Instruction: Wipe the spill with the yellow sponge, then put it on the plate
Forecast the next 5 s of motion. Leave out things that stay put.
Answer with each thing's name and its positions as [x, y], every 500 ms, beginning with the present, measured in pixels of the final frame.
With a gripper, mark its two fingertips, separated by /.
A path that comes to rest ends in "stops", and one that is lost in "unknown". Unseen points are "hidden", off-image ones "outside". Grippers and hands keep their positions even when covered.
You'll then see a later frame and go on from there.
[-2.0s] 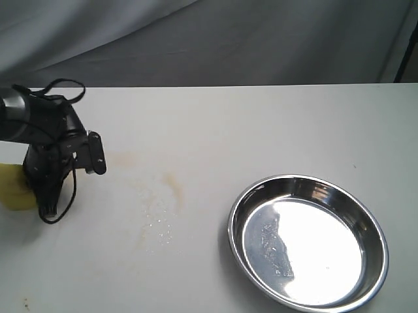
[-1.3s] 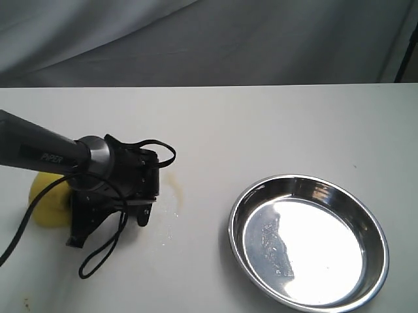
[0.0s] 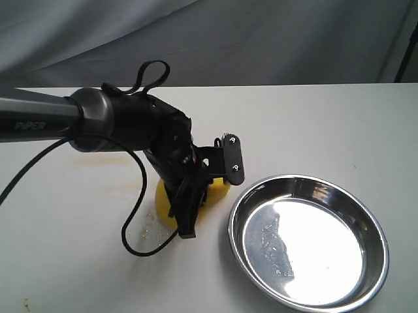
yellow sponge: [189, 199] [171, 170] [217, 160] [180, 174] [156, 169] [142, 156] [126, 145] [107, 145] [78, 146] [89, 147] [136, 158]
robot's left gripper: [202, 201]/[202, 205] [182, 168]/[182, 172] [216, 155]/[217, 158] [183, 173]/[184, 174] [149, 169]/[150, 169] [134, 157]/[136, 157] [118, 149]/[121, 149] [97, 152]/[100, 153] [62, 155]/[66, 155] [82, 154]/[85, 155] [140, 162]/[142, 163]

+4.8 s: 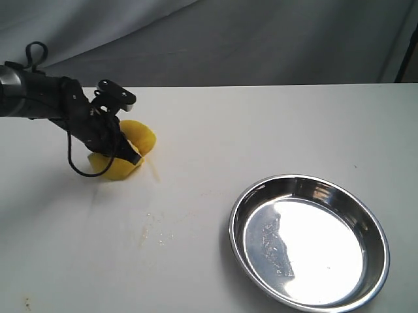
yellow sponge: [123, 150] [157, 170] [190, 176] [223, 181] [268, 202] [308, 228] [301, 233] stops
robot's left gripper: [124, 157]/[127, 159] [158, 179]/[160, 181] [186, 210]/[188, 211] [202, 155]/[203, 157] [294, 181]/[296, 184] [311, 220]/[314, 224] [292, 194]/[328, 244] [287, 164]/[327, 218] [168, 62]/[213, 95] [80, 90]/[80, 90] [43, 79]/[43, 79]

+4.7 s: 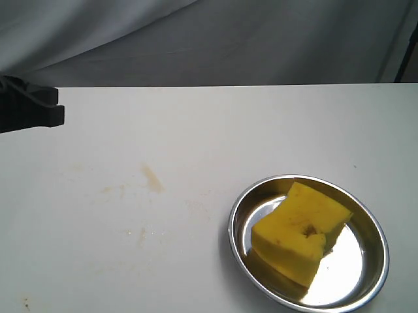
robot's left gripper: [58, 87]/[58, 87] [35, 69]/[35, 69] [18, 70]/[18, 70] outside outside outside outside outside stops

